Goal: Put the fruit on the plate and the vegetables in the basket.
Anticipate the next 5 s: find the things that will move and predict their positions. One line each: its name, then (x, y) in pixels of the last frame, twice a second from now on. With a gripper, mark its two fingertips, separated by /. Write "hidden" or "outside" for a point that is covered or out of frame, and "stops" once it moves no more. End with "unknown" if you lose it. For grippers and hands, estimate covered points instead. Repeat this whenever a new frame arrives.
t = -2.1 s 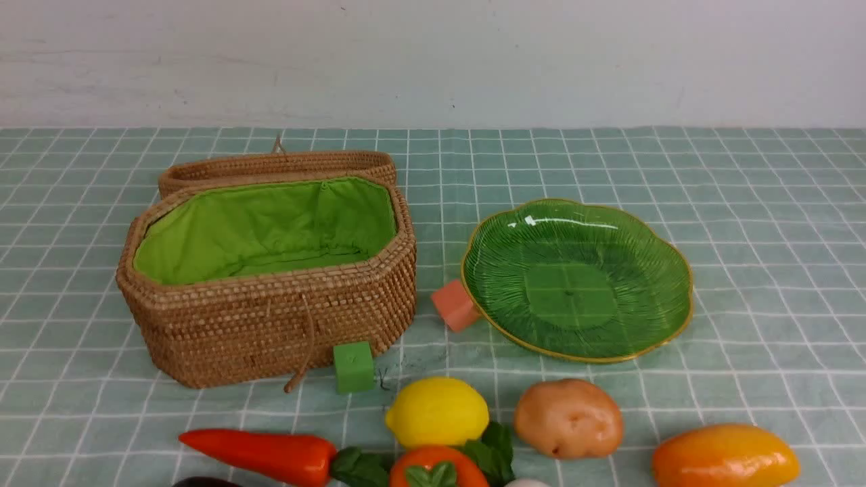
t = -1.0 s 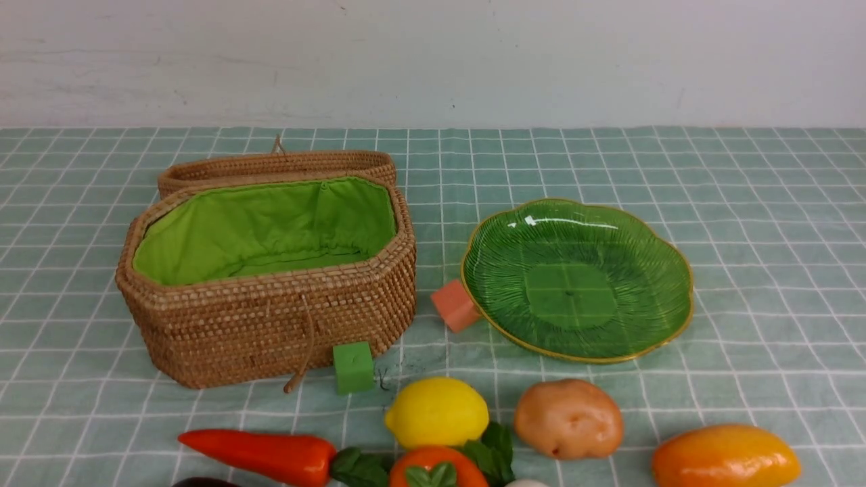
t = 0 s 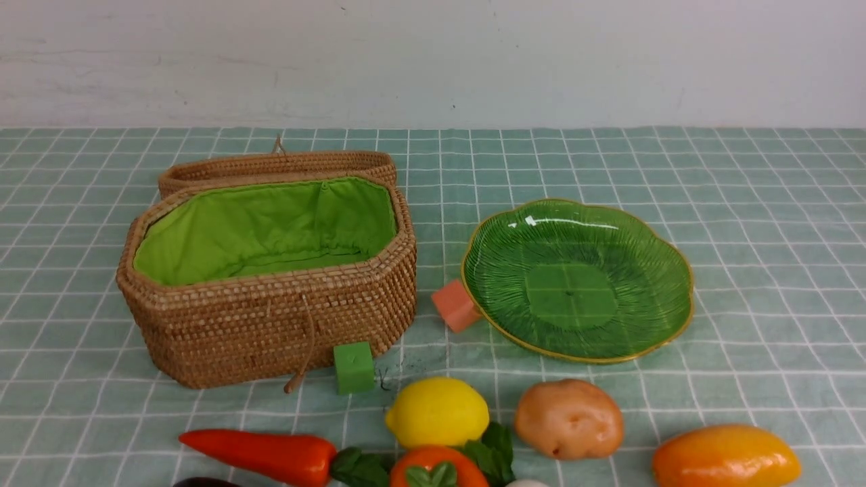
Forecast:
purple eggplant: (207, 483) (207, 483) (207, 483) (207, 483) hidden (235, 407) (251, 195) (281, 271) stops
red-orange carrot with leaves: (281, 457) (281, 457) (281, 457) (281, 457) (281, 457) (281, 457) (281, 457) (281, 457) (281, 457) (281, 457) (256, 464)
robot's left gripper: outside outside outside/(206, 479) outside/(241, 468) outside (191, 407)/(245, 364) (194, 207)/(225, 160) (190, 215)/(238, 164) (230, 213)/(288, 227) (285, 442)/outside (308, 466)/outside

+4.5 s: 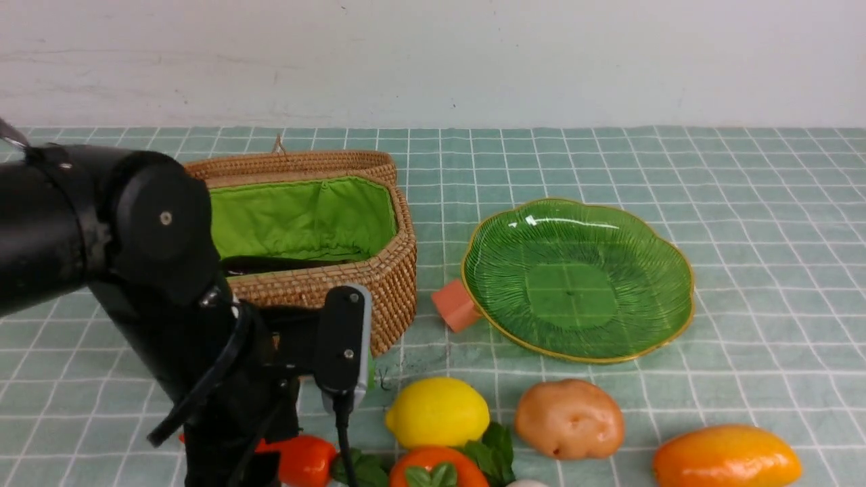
red-orange carrot with leaves: (281, 457) (256, 464) (234, 421) (230, 230) (243, 248) (256, 251) (273, 262) hidden hidden hidden hidden
robot's left gripper: (285, 442)/outside (308, 466)/outside (293, 435)/(293, 477) (284, 178)/(294, 223) (287, 231)/(302, 266) (296, 228)/(313, 261) (288, 213)/(318, 264) (266, 264)/(325, 289) (315, 458)/(376, 449) outside outside

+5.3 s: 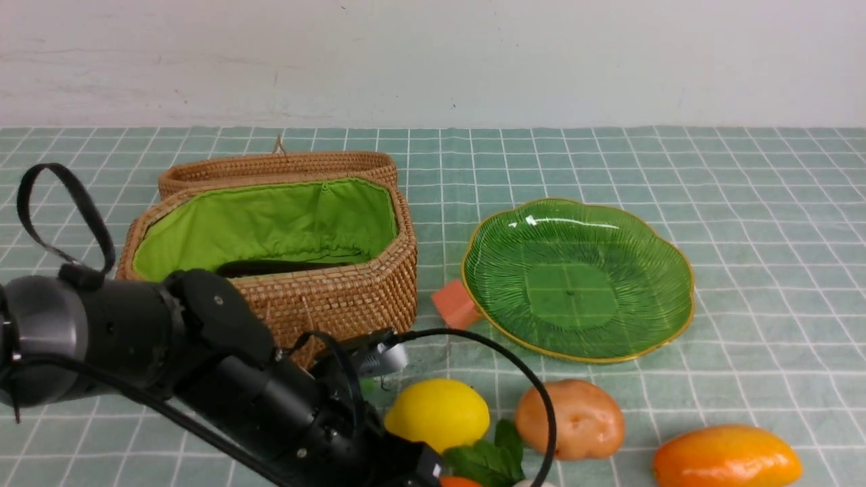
orange persimmon: (451, 486) (497, 326) (562, 195) (545, 252) (533, 249) (545, 243) (541, 255) (542, 258) (537, 253) stops
yellow lemon: (437, 418) (437, 418) (437, 418) (437, 418) (437, 418) (437, 418) (438, 407) (461, 323) (523, 293) (553, 290) (566, 296)
robot's left gripper: outside (441, 320)/(488, 318) (524, 194)/(564, 188) (516, 231)/(575, 224) (447, 116)/(500, 140) (384, 342)/(405, 401) (437, 375)/(453, 432) (446, 319)/(464, 372) (551, 224)/(592, 259) (541, 264)/(579, 303) (540, 168)/(589, 206)

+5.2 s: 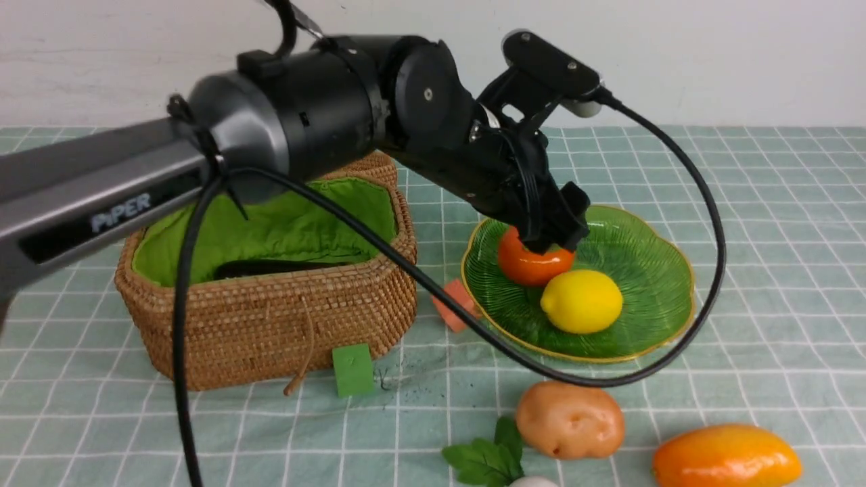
robot's left gripper: (532, 188)/(580, 228) (184, 158)/(200, 166) (71, 447)/(71, 447) (50, 434)/(50, 434) outside outside outside outside stops
robot's right gripper: outside outside outside outside outside outside outside outside outside outside (791, 379)/(821, 385)

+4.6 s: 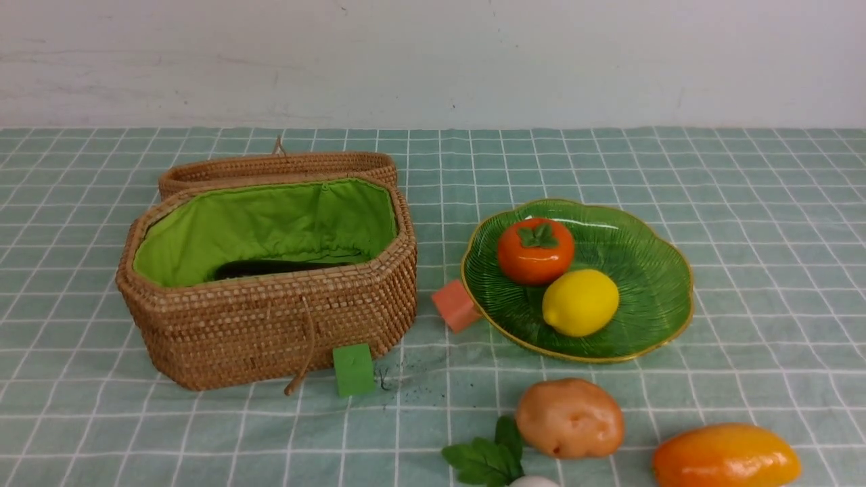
orange mango: (725, 459) (725, 459) (725, 459) (726, 452) (731, 419) (688, 293) (647, 271) (640, 271) stops
white radish with leaves: (528, 483) (528, 483) (528, 483) (528, 483) (528, 483) (528, 483) (528, 483) (528, 483) (522, 482) (443, 370) (310, 185)
robot's right gripper: outside (761, 396)/(792, 408) (718, 399)/(790, 466) (709, 422)/outside (689, 390)/(754, 423) (646, 213)/(702, 225) (622, 257)/(685, 266) (607, 292)/(679, 275) outside outside/(488, 453) (274, 181)/(322, 154)

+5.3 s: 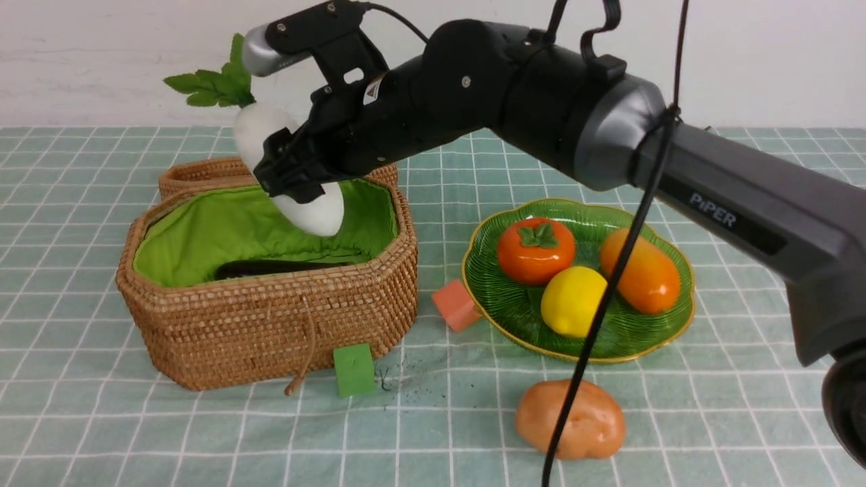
white radish with leaves: (279, 157) (297, 214) (306, 241) stops
brown potato: (570, 418) (570, 418) (570, 418) (568, 415) (555, 415) (489, 374) (365, 256) (315, 162) (332, 85) (321, 206) (333, 268)
robot's right gripper: (267, 176)/(313, 147) (307, 190)/(361, 143) (526, 326)/(572, 280) (568, 442)/(607, 385) (562, 461)/(594, 406) (426, 351)/(462, 294) (259, 201)/(309, 167) (325, 225)/(373, 179) (317, 108)/(373, 70) (305, 220)/(359, 179) (413, 220)/(458, 176)

